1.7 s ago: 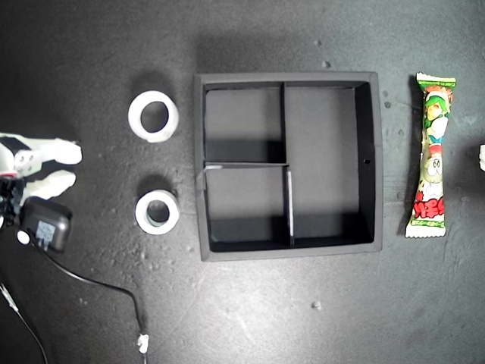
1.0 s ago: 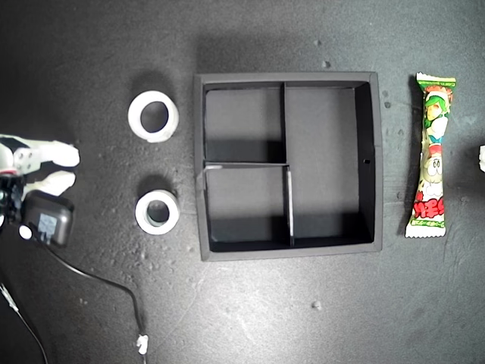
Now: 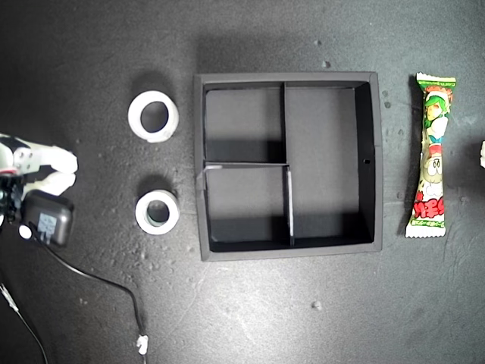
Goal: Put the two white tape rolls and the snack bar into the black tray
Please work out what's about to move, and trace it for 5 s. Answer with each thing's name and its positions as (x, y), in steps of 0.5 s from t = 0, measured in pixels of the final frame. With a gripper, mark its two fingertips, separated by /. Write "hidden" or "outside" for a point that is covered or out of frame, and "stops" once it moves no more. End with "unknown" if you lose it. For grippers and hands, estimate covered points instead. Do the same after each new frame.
large white tape roll: (153, 116) (153, 116) (153, 116) (153, 116) (155, 112) (156, 108) (165, 101) (224, 108) (243, 121) (244, 124) (245, 125)
green wrapped snack bar: (431, 155) (431, 155) (431, 155) (431, 155) (431, 155) (431, 155) (431, 155) (431, 155) (431, 155) (435, 153) (440, 150)
robot's left gripper: (63, 175)/(63, 175) (64, 175)/(64, 175) (109, 188)/(110, 187) (122, 168)/(127, 147) (131, 157)/(142, 136) (138, 145)/(148, 126) (154, 121)/(155, 119) (213, 124)/(214, 122) (228, 140)/(230, 137) (214, 157)/(225, 143) (150, 244)/(157, 234)
robot's right gripper: (483, 163)/(483, 162) (481, 167)/(481, 167) (462, 168)/(463, 168) (464, 165)/(465, 165) (455, 180)/(455, 180) (455, 185)/(455, 185) (468, 153)/(468, 152) (476, 165)/(477, 150) (466, 172)/(457, 156) (453, 172)/(434, 156) (442, 153)/(440, 151)

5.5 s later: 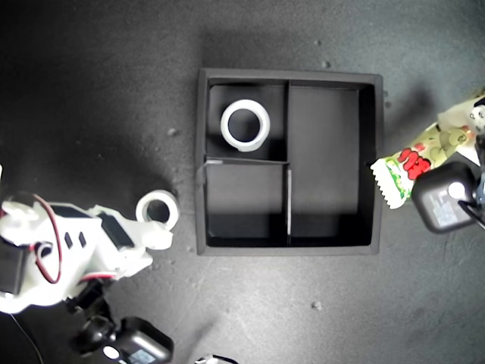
small white tape roll: (158, 212) (158, 212) (158, 212) (155, 208) (153, 204) (151, 201) (156, 205) (174, 210) (227, 216) (240, 210) (242, 210)
green wrapped snack bar: (446, 141) (392, 141) (338, 142) (339, 136) (340, 129) (342, 124) (339, 125) (333, 131) (320, 150) stops
robot's left gripper: (152, 255)/(160, 246) (155, 245)/(162, 235) (148, 240)/(155, 230) (150, 234)/(157, 224) (141, 227)/(148, 217) (138, 225)/(145, 215) (138, 216)/(143, 208) (170, 222)/(171, 220) (210, 228)/(212, 226) (220, 235)/(232, 224) (140, 205)/(141, 204)
robot's right gripper: (438, 136)/(437, 134) (356, 124)/(354, 124) (327, 139)/(325, 139) (328, 121)/(326, 121) (329, 120)/(327, 120) (332, 121)/(330, 120) (332, 121)/(330, 120) (353, 124)/(337, 121) (386, 115)/(375, 106) (391, 118)/(380, 109) (447, 112)/(446, 111)

